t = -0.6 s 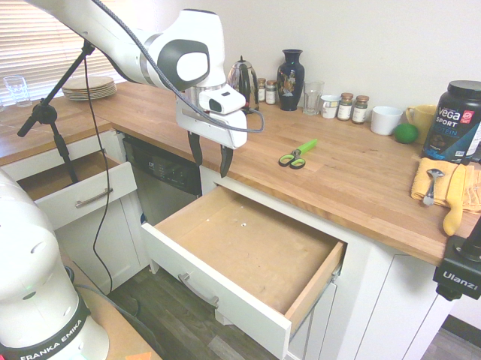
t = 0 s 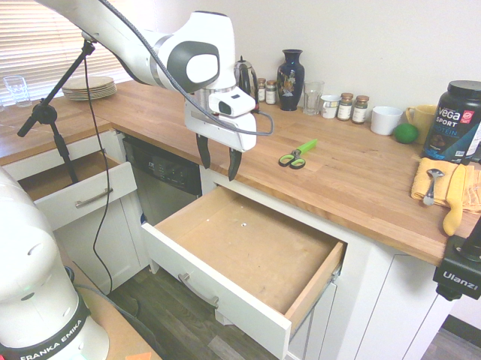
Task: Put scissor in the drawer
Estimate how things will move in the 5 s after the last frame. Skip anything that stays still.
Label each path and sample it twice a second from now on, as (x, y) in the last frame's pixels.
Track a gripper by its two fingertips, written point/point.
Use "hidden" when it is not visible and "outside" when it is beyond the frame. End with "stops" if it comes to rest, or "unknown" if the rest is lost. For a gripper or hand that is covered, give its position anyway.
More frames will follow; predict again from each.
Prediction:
green and black scissors: (298, 155) (298, 155) (298, 155) (298, 155) (298, 155) (298, 155) (298, 155) (297, 155) (296, 149) (295, 142) (293, 133)
gripper: (234, 179)/(212, 168) (263, 175)/(238, 165) (296, 167)/(271, 159) (306, 156)/(283, 149) (308, 157)/(286, 150) (310, 157)/(288, 150) (308, 158)/(291, 152) (302, 156)/(294, 153) (299, 154)/(297, 153) (299, 144)/(297, 144) (299, 131)/(297, 130)

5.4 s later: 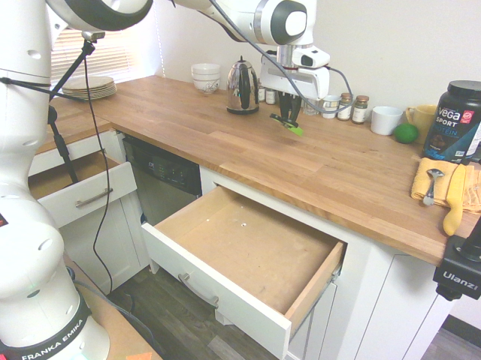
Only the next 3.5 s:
green and black scissors: (286, 124) (261, 125) (231, 167) (220, 215) (225, 254) (230, 261) stops
gripper: (292, 125)/(291, 124) (268, 125)/(266, 124) (234, 164)/(232, 163) (224, 213)/(223, 212) (232, 248)/(230, 247) (237, 257)/(235, 256) (237, 260)/(236, 259) (235, 272)/(230, 268)

